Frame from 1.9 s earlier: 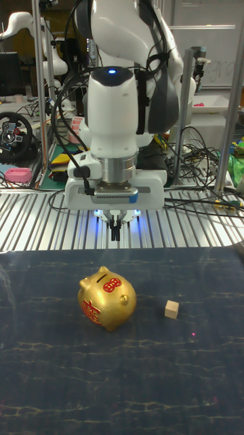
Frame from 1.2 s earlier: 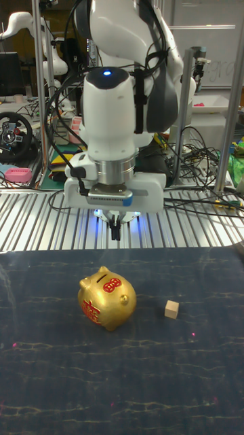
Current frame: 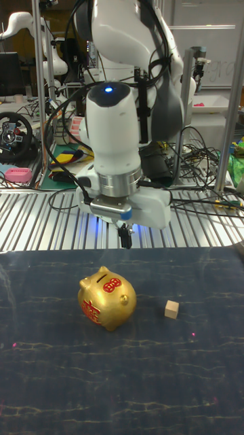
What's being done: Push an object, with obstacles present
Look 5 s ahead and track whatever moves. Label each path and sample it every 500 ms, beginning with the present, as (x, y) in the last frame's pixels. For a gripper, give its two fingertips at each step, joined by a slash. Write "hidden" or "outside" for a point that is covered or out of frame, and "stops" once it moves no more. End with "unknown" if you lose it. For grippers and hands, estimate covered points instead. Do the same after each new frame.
robot gripper: (124, 246)/(129, 248) (125, 250)/(130, 252) (126, 253)/(130, 255) (125, 254)/(130, 255) (133, 256)/(137, 257) (140, 258)/(144, 259) (148, 261)/(152, 263) (158, 271)/(163, 272) (167, 280)/(171, 281) (171, 288)/(175, 290) (175, 295)/(179, 296)

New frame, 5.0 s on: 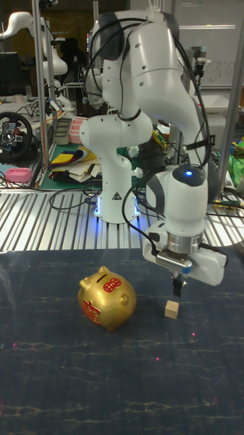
small wooden cube: (172, 309) (171, 311) (171, 313) (169, 317) (165, 322) (161, 328) (158, 330) (156, 330) stops
robot gripper: (175, 295)/(179, 296) (175, 300)/(179, 301) (175, 305)/(179, 307) (174, 311)/(178, 313) (171, 318)/(175, 320) (168, 325)/(172, 327) (165, 324)/(169, 326) (162, 321)/(166, 323) (163, 312)/(167, 314) (160, 311)/(164, 313) (156, 316)/(160, 318)

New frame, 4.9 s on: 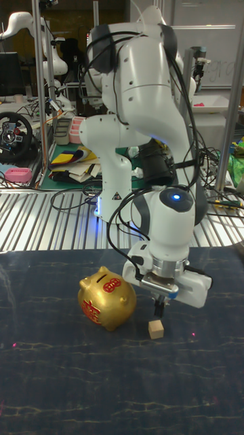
small wooden cube: (156, 330) (157, 332) (156, 335) (156, 337) (156, 338) (156, 338) (151, 340) (144, 343) (140, 344) (137, 345) (134, 346)
robot gripper: (156, 315)/(161, 317) (155, 321)/(159, 323) (151, 326)/(155, 328) (147, 331)/(151, 333) (154, 330)/(158, 333) (164, 329)/(168, 331) (161, 333)/(165, 336) (153, 341)/(157, 344) (150, 344)/(153, 347) (149, 345)/(152, 348) (148, 345)/(152, 348)

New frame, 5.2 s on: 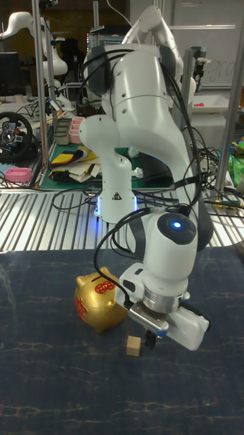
small wooden cube: (133, 346) (133, 346) (133, 346) (132, 346) (126, 346) (118, 347) (107, 349) (95, 351) (81, 352) (70, 353) (64, 353)
robot gripper: (147, 346)/(151, 348) (151, 345)/(156, 347) (153, 346)/(158, 347) (151, 348)/(156, 349) (139, 351)/(144, 351) (127, 353)/(132, 353) (116, 354)/(121, 353) (104, 354)/(109, 354) (90, 354)/(95, 354) (78, 353)/(83, 353) (68, 352)/(73, 352)

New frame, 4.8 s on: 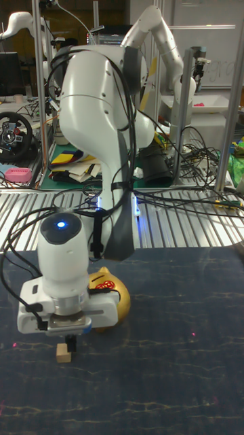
robot gripper: (69, 351)/(74, 351) (66, 353)/(71, 353) (67, 349)/(72, 349) (76, 343)/(81, 343) (90, 339)/(95, 340) (104, 342)/(109, 344) (116, 346)/(120, 349) (120, 349)/(124, 351) (120, 350)/(125, 352) (121, 351)/(127, 352) (125, 349)/(130, 351)

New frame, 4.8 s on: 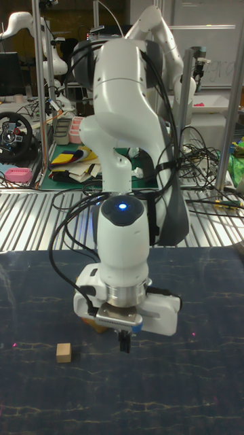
robot gripper: (122, 351)/(127, 352) (129, 347)/(134, 348) (135, 344)/(140, 346) stops

